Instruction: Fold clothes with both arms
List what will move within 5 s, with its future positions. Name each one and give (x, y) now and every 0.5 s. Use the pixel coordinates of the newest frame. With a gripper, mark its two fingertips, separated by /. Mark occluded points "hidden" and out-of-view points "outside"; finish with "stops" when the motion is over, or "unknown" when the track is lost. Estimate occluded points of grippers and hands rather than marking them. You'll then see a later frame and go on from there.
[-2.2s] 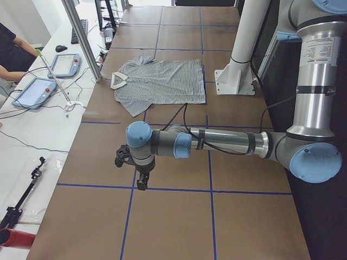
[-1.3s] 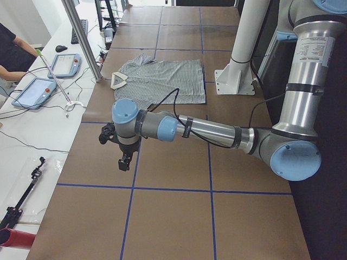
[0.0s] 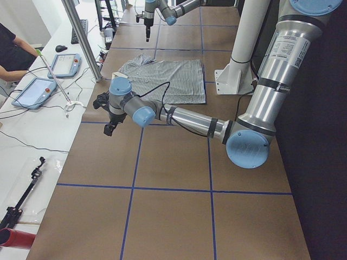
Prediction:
robot's left gripper: (110, 135)/(121, 123) (110, 133)/(120, 121) (110, 133)/(120, 120) (110, 132)/(120, 120) (110, 132)/(120, 120) (110, 132)/(120, 119) (111, 132)/(120, 119) (111, 133)/(120, 120) (111, 132)/(120, 119) (111, 131)/(120, 118) (111, 121)/(119, 108)
robot's right gripper: (149, 41)/(148, 37) (144, 52)/(144, 46) (143, 55)/(143, 49) (143, 57)/(143, 51) (144, 57)/(143, 54) (143, 56)/(143, 56) (142, 55)/(142, 55) (142, 60)/(142, 60) (136, 66)/(136, 66) (135, 68)/(135, 66) (138, 69)/(138, 64)

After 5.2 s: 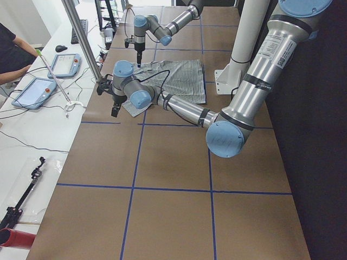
robot's left gripper: (115, 117)/(120, 104) (126, 114)/(128, 103) (132, 118)/(133, 107) (133, 120)/(134, 110) (133, 119)/(134, 110) (133, 114)/(133, 114) (133, 101)/(133, 101) (131, 88)/(131, 88) (135, 87)/(135, 87) (137, 86)/(137, 85) (135, 87)/(134, 81)
robot's right gripper: (139, 68)/(140, 62) (142, 59)/(144, 53) (142, 52)/(144, 46) stops

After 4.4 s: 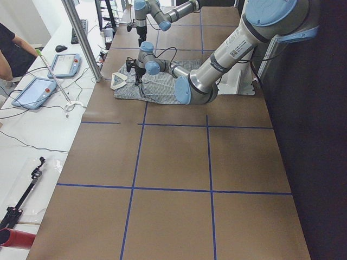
robot's left gripper: (137, 86)/(137, 85) (135, 87)/(134, 81) (137, 85)/(137, 76) (147, 87)/(149, 77) (158, 87)/(161, 76) (159, 85)/(162, 73) (158, 83)/(161, 72) (157, 83)/(160, 71) (157, 83)/(160, 72) (161, 88)/(162, 76) (187, 99)/(183, 89)
robot's right gripper: (143, 52)/(145, 46) (143, 52)/(145, 47) (144, 52)/(146, 46) (162, 51)/(165, 46) (186, 58)/(189, 52) (194, 63)/(196, 57) (196, 64)/(198, 59) (197, 64)/(198, 61) (198, 62)/(198, 62) (197, 60)/(197, 60) (196, 58)/(196, 58)

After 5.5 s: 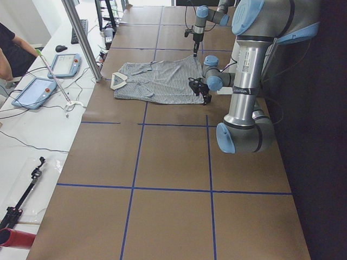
striped polo shirt: (162, 81) (162, 81) (162, 81) (162, 81) (162, 80) (163, 80) (171, 80) (178, 81) (171, 82) (164, 83) (160, 84)
robot's left gripper: (204, 105)/(197, 96) (206, 106)/(200, 98) (207, 107)/(201, 100) (206, 106)/(202, 101) (204, 101)/(204, 101) (205, 95)/(205, 95) (218, 90)/(218, 89) (223, 86)/(223, 85) (200, 83)/(200, 83) (172, 87)/(172, 87) (149, 93)/(149, 93)
robot's right gripper: (195, 57)/(195, 57) (195, 57)/(195, 57) (195, 57)/(195, 57) (195, 57)/(195, 57) (195, 57)/(195, 57) (198, 56)/(198, 56) (209, 52)/(209, 52) (210, 49)/(210, 49) (189, 49)/(189, 49) (165, 50)/(165, 50) (149, 53)/(149, 53)

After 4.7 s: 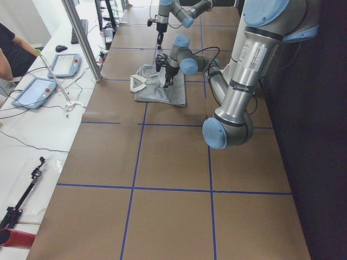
robot's left gripper: (161, 88)/(161, 88) (142, 99)/(142, 99) (138, 104)/(138, 103) (137, 99)/(137, 99) (137, 101)/(137, 96) (138, 99)/(137, 89) (139, 95)/(139, 84) (140, 90)/(140, 79) stops
robot's right gripper: (156, 50)/(156, 50) (146, 55)/(146, 55) (143, 57)/(143, 57) (142, 58)/(142, 58) (142, 59)/(143, 57) (145, 59)/(148, 54) (161, 60)/(164, 56) (172, 64)/(175, 59) (173, 66)/(175, 60) (173, 66)/(175, 62) (175, 64)/(175, 64)

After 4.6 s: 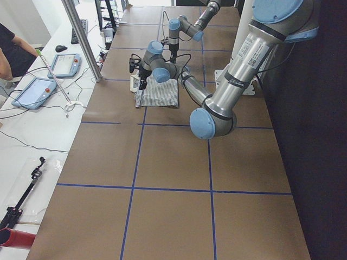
striped polo shirt: (157, 84) (167, 79) (176, 74) (182, 70) (183, 70) (183, 70) (183, 70) (183, 70) (182, 71) (180, 72) (178, 74)
robot's left gripper: (140, 90)/(140, 78) (141, 89)/(140, 78) (141, 88)/(141, 76) (143, 84)/(143, 73) (154, 85)/(153, 74) (182, 90)/(177, 81) (195, 91)/(188, 84) (196, 94)/(189, 87) (195, 93)/(192, 89) (193, 91)/(193, 91) (179, 93)/(179, 92)
robot's right gripper: (174, 66)/(175, 63) (175, 64)/(176, 64) (191, 58)/(191, 58) (210, 54)/(210, 54) (209, 53)/(209, 49) (190, 45)/(193, 41) (186, 43)/(189, 39) stops

